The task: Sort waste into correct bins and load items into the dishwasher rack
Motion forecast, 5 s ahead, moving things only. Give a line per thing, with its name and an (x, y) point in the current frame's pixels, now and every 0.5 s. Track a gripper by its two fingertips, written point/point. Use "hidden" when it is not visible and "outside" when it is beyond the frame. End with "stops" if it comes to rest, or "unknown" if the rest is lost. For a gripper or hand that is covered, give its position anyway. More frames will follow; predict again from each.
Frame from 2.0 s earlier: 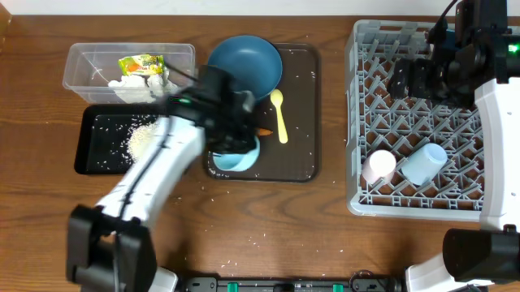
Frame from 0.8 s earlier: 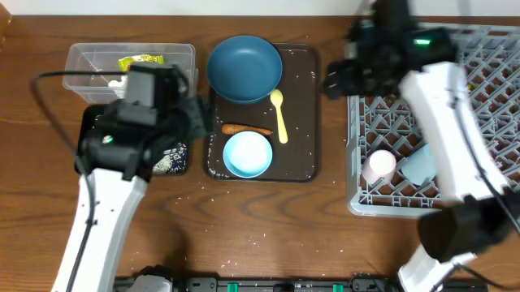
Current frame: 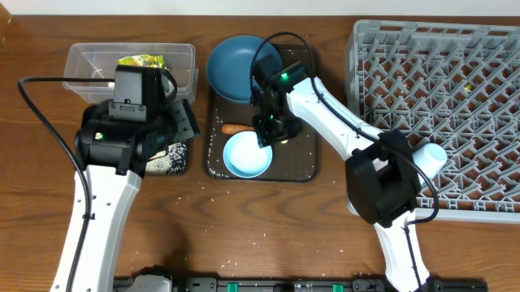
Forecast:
small light blue bowl: (248, 154) (250, 153) (286, 115) (372, 40) (419, 19) (409, 37) (400, 55) (394, 66) stops
robot's right gripper: (261, 145)/(275, 141) (269, 149)/(269, 149) (290, 119)/(290, 119) (418, 51)/(418, 51) (439, 32)/(439, 32) (434, 44)/(434, 44) (399, 61)/(420, 55) (364, 65)/(394, 54) (292, 47)/(321, 42) (276, 81)/(292, 84) (284, 81)/(284, 81)

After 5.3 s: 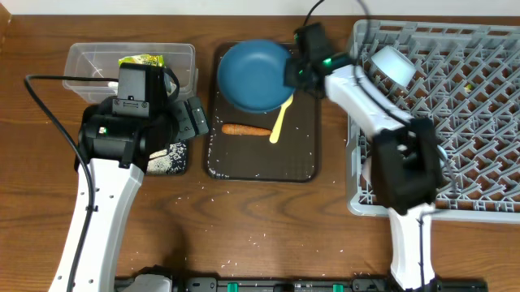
dark blue plate: (255, 75) hidden hidden hidden (508, 57) (511, 62) (514, 65) (513, 65) hidden (461, 87) (461, 87)
robot's right gripper: (297, 71)/(297, 71) (470, 17)/(470, 17) outside outside outside outside outside outside (490, 41)/(513, 29) (450, 42)/(499, 26) (322, 28)/(349, 17)

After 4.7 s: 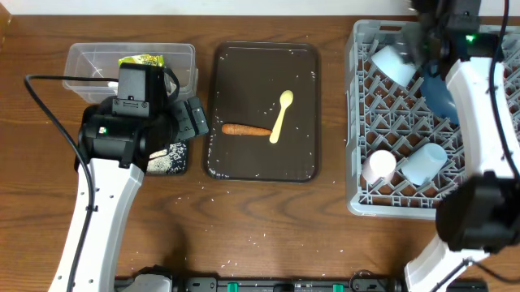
yellow plastic spoon: (281, 116) (281, 116) (281, 116) (282, 114) (282, 114) (306, 105) (361, 96) (374, 100) (362, 107) stops
robot's left gripper: (159, 132)/(199, 115) (159, 132)/(199, 115) (159, 132)/(199, 115) (159, 132)/(199, 115) (159, 132)/(199, 115) (159, 132)/(199, 115) (159, 132)/(199, 115) (159, 132)/(199, 115) (159, 132)/(199, 115) (166, 115)/(203, 92) (222, 127)/(239, 99)
robot's right gripper: (401, 39)/(446, 21) (287, 56)/(311, 53) (283, 94)/(299, 96) (282, 99)/(295, 100) (283, 94)/(283, 94) (291, 91)/(291, 91) (381, 61)/(381, 61) (369, 75)/(374, 74) (347, 83)/(381, 76) (354, 86)/(391, 79) (355, 91)/(392, 85)

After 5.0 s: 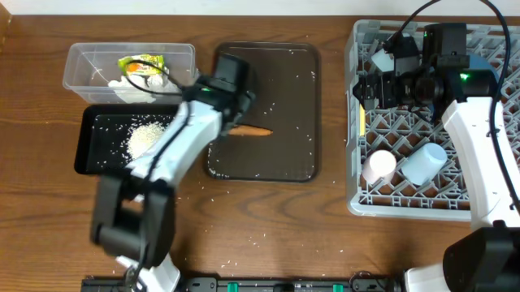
orange carrot: (246, 130) (246, 130) (247, 132) (220, 116) (158, 140) (141, 153) (140, 156) stops
robot's left gripper: (222, 127)/(239, 99) (230, 138)/(239, 119) (235, 131)/(238, 125) (199, 115)/(202, 107) (128, 147)/(129, 139) (127, 170)/(129, 152) (110, 162)/(117, 135) (88, 156)/(98, 114) stops
robot's right gripper: (355, 91)/(392, 85) (355, 94)/(393, 88) (355, 94)/(393, 89) (355, 94)/(393, 89) (355, 94)/(393, 89) (355, 94)/(393, 89) (353, 88)/(391, 82) (371, 82)/(417, 68) (401, 105)/(462, 84) (414, 104)/(477, 95) (381, 160)/(430, 152)

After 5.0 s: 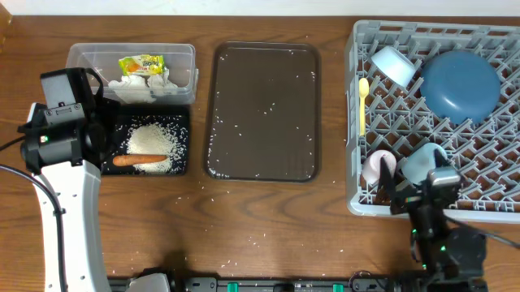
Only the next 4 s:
robot's left gripper: (88, 157)/(99, 114) (88, 157)/(99, 114) (88, 157)/(99, 114) (88, 157)/(99, 114) (93, 151)/(110, 108) (123, 142)/(163, 130) (146, 161)/(187, 159) (139, 169)/(180, 165) (138, 169)/(180, 165)
robot's right gripper: (381, 160)/(430, 152) (368, 169)/(412, 160) stops

